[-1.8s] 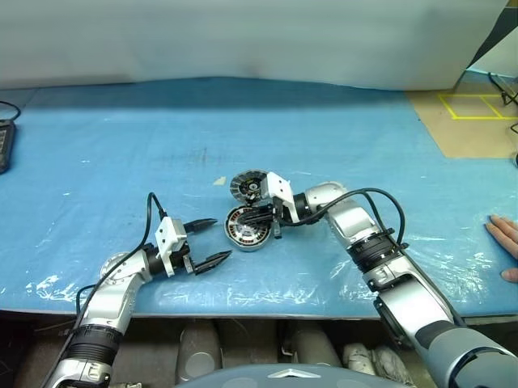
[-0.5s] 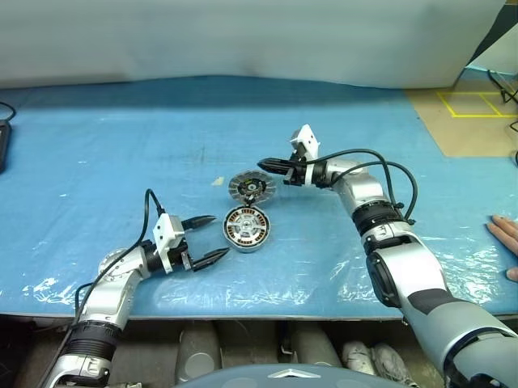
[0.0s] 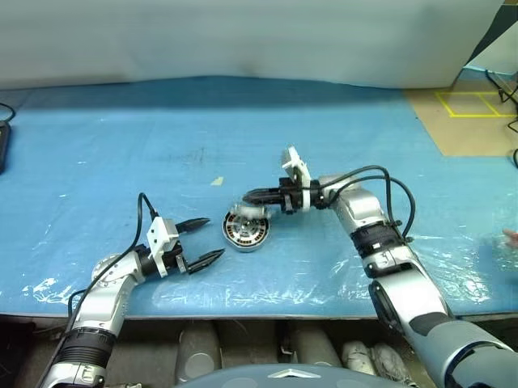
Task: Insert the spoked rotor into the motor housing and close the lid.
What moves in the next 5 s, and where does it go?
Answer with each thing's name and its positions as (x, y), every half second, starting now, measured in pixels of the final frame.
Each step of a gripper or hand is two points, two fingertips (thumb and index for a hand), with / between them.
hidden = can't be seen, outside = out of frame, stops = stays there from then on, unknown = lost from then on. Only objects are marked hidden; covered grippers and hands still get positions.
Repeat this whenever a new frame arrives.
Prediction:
round silver motor lid: (250, 210) (246, 226) (246, 225) (247, 224) (247, 223) (245, 222) (239, 223) stops
left gripper: (210, 220)/(225, 250) (210, 221)/(225, 251) (210, 222)/(225, 252) (210, 223)/(225, 253) (210, 223)/(225, 253) (209, 224)/(225, 254) (209, 224)/(224, 255) (208, 225)/(224, 255) (208, 221)/(224, 249) (207, 204)/(222, 219) (220, 218)/(223, 222)
right gripper: (242, 196)/(243, 200) (237, 220)/(238, 222) (239, 213)/(239, 227) (242, 207)/(242, 234) (243, 203)/(243, 236) (241, 205)/(240, 233) (233, 206)/(233, 234) stops
human hand: (507, 243)/(503, 231) outside outside outside outside outside outside outside outside outside (501, 43)/(499, 61)

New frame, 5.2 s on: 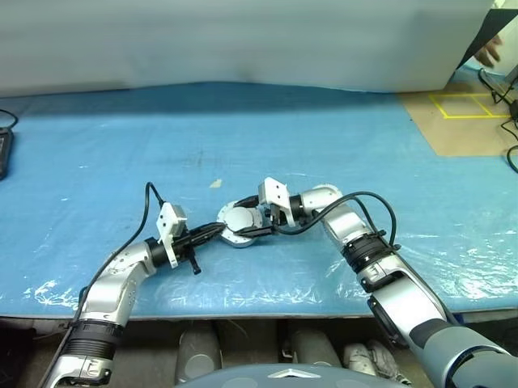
round metal motor housing: (240, 226) (242, 228) (244, 230) (244, 230) (244, 230) (243, 228) (242, 210) (237, 172) (228, 160) (221, 167) (215, 174)
round silver motor lid: (240, 221) (242, 224) (244, 226) (244, 226) (244, 226) (243, 224) (242, 208) (237, 170) (228, 157) (221, 165) (215, 172)
left gripper: (224, 224)/(226, 226) (226, 225)/(227, 228) (227, 226)/(229, 229) (228, 226)/(230, 228) (228, 226)/(229, 228) (226, 224)/(228, 227) (217, 210)/(216, 214) (212, 185)/(210, 192) (211, 170)/(210, 179) (213, 166)/(212, 176) (215, 162)/(213, 172)
right gripper: (233, 205)/(234, 234) (248, 197)/(246, 224) (264, 189)/(257, 213) (266, 211)/(262, 218) (260, 224)/(258, 224) (259, 227)/(257, 225) (259, 207)/(257, 203) (256, 170)/(254, 164) (248, 158)/(247, 151) (242, 164)/(240, 157) (236, 169)/(233, 162)
human hand: (501, 43)/(499, 61) (507, 44)/(499, 55) (512, 44)/(499, 49) outside outside outside outside outside outside outside outside

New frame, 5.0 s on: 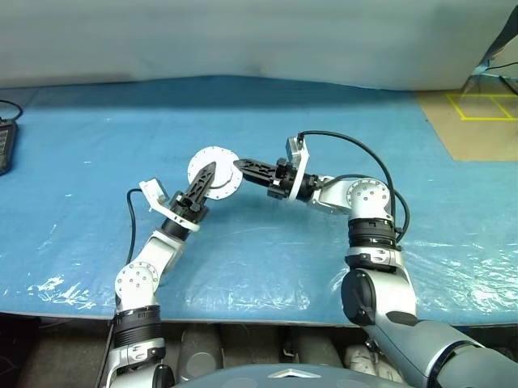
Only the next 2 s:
round metal motor housing: (215, 174) (177, 159) (147, 159) (137, 165) (138, 165)
round silver motor lid: (215, 172) (176, 157) (147, 156) (136, 161) (137, 161)
left gripper: (215, 162)/(213, 172) (175, 147)/(174, 158) (143, 146)/(146, 156) (127, 147)/(133, 156) (84, 155)/(103, 143)
right gripper: (236, 169)/(233, 162) (248, 156)/(245, 150) (254, 152)/(250, 147) (252, 154)/(248, 150) (265, 145)/(254, 146)

